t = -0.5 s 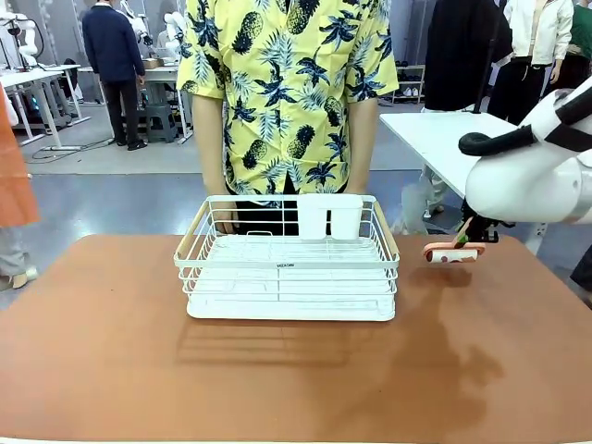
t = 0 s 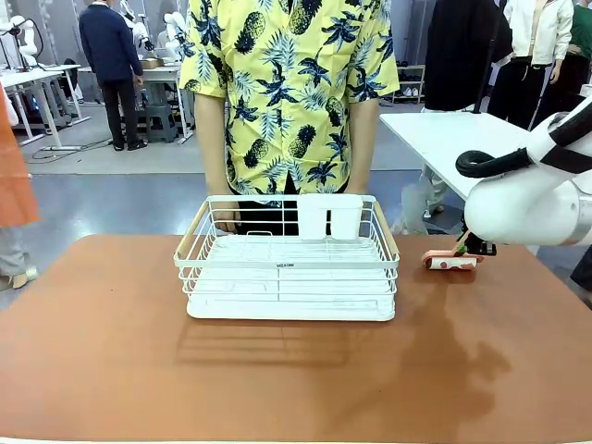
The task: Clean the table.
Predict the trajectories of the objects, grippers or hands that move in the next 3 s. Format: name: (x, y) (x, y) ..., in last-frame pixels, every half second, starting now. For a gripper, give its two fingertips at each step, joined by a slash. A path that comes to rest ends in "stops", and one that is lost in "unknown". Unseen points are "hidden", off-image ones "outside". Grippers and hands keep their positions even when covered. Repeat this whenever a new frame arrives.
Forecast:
pink lint roller: (454, 256) (454, 257) (453, 258) (453, 263) (454, 269) stops
robot's right gripper: (463, 249)/(462, 241) (462, 250)/(461, 242) (460, 266)/(457, 243) (489, 274)/(479, 241) (492, 253)/(476, 221) (499, 248)/(480, 219) (497, 248)/(479, 218)

